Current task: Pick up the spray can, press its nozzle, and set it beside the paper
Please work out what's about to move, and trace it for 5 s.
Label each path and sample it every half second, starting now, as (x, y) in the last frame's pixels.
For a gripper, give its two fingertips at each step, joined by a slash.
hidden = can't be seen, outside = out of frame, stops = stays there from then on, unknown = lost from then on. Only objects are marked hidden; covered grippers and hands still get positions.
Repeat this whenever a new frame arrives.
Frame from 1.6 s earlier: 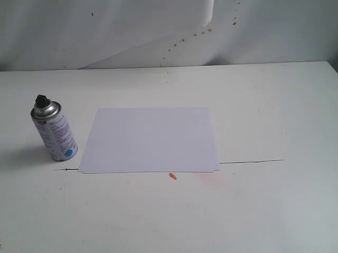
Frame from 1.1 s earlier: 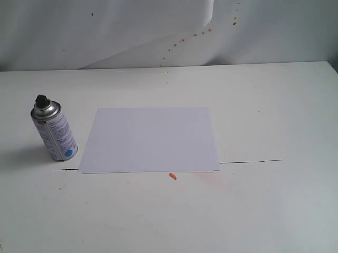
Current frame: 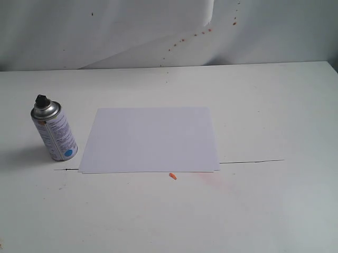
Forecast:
left gripper: outside outside outside outside outside outside outside outside (15, 8)/(0, 5) (18, 52)/(0, 50) (36, 110)/(5, 106)

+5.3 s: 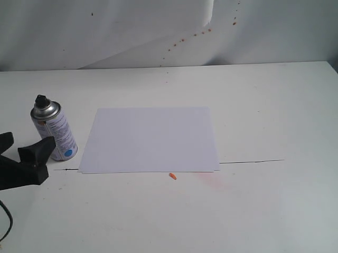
spray can: (55, 130) (55, 130) (55, 130) (55, 130) (55, 130) (55, 130) (55, 130) (55, 130) (56, 129) (54, 124) (46, 105)
left gripper: (52, 138)/(11, 133) (57, 139)/(17, 135) (61, 143)/(22, 139) (65, 146)/(27, 142) (71, 139)/(34, 136) (75, 134)/(40, 131) (77, 132)/(42, 129) (79, 130)/(44, 126) (80, 123)/(47, 121) (75, 119)/(45, 117) (65, 105)/(37, 99)

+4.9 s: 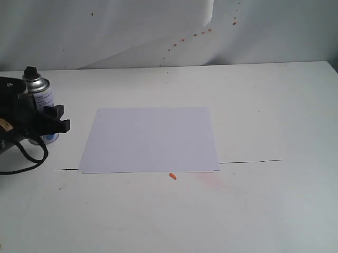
spray can: (41, 108) (65, 93) (96, 88) (109, 94) (112, 97) stops
left gripper: (61, 106)/(32, 103) (81, 99)/(56, 83) (107, 102)/(83, 74) (116, 109)/(94, 78) (118, 111)/(96, 81) (119, 113)/(96, 84) stops
right gripper: outside outside outside outside outside outside outside outside outside (218, 84)/(219, 91) (202, 82)/(204, 89)

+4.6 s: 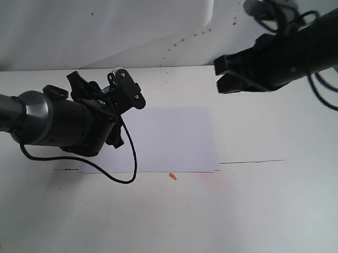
right gripper: (218, 84)/(219, 91) (198, 82)/(200, 88) (179, 80)/(181, 86) (160, 77)/(162, 83) (156, 82)/(158, 88) (152, 83)/(154, 90) (146, 80)/(149, 87) (144, 80)/(146, 86) (137, 92)/(139, 98) (137, 92)/(139, 99) (135, 87)/(137, 94)

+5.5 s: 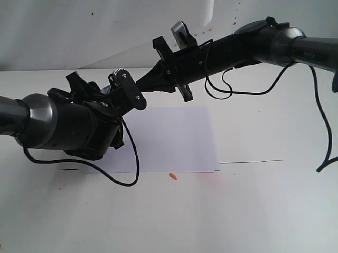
spray can: (112, 99) (113, 98) (114, 98) (114, 96) (107, 81) (87, 59) (73, 33) (29, 14) (3, 6) (4, 16) (5, 26)
left gripper: (119, 113)/(95, 84) (120, 113)/(96, 84) (121, 112)/(96, 84) (122, 110)/(96, 83) (119, 97)/(90, 71) (105, 65)/(73, 50) (95, 31)/(57, 25) (48, 12)/(21, 9) (20, 2)/(0, 2) (19, 8)/(0, 8) (18, 14)/(0, 14)
right gripper: (133, 84)/(135, 91) (176, 72)/(178, 78) (202, 65)/(204, 71) outside outside outside outside outside outside outside outside

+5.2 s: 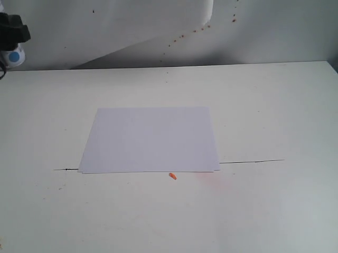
spray can: (6, 29) (23, 59) (42, 83) (55, 93) (63, 96) (67, 99) stops
left gripper: (18, 16)/(0, 16) (43, 55)/(12, 53) (64, 80)/(32, 78) (74, 91)/(45, 88) (80, 93)/(53, 91) (85, 95)/(56, 93) (88, 90)/(53, 89) (82, 79)/(43, 78) (61, 48)/(20, 47) (6, 1)/(0, 0) outside

